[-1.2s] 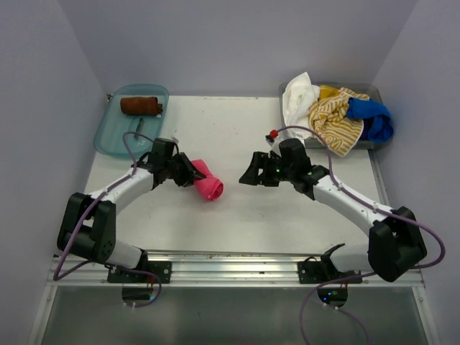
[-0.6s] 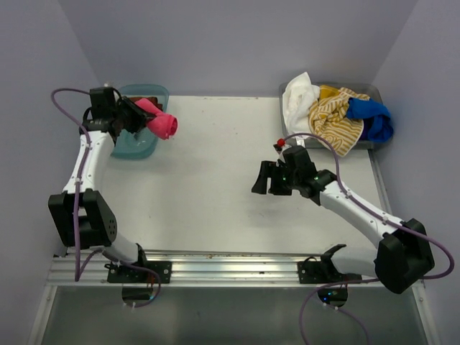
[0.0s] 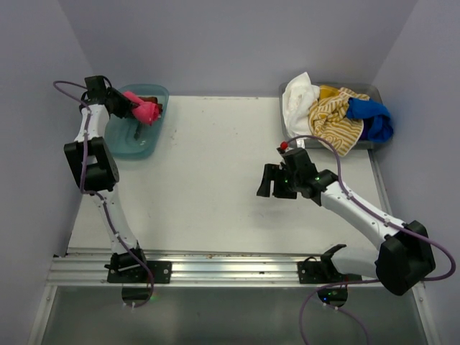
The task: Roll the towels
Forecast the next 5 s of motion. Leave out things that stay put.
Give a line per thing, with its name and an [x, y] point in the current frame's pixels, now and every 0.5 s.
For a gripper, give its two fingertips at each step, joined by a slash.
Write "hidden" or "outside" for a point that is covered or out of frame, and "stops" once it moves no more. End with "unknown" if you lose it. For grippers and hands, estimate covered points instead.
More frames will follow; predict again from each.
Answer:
rolled pink towel: [142, 108] [143, 112] [146, 115] [145, 118] [144, 118] [144, 118] [144, 118] [143, 119] [138, 120] [135, 120] [134, 120]
robot's left gripper: [137, 109]/[138, 106] [140, 113]/[141, 111] [139, 123]/[145, 113] [138, 131]/[145, 116] [131, 122]/[138, 108] [139, 113]/[142, 105] [144, 109]/[147, 102] [143, 104]/[147, 97] [136, 110]/[140, 103] [131, 112]/[134, 104] [127, 109]/[132, 97]
robot's right gripper: [258, 193]/[274, 194] [259, 185]/[276, 187] [259, 185]/[276, 186] [260, 184]/[277, 185] [260, 185]/[276, 186] [258, 186]/[275, 187] stops

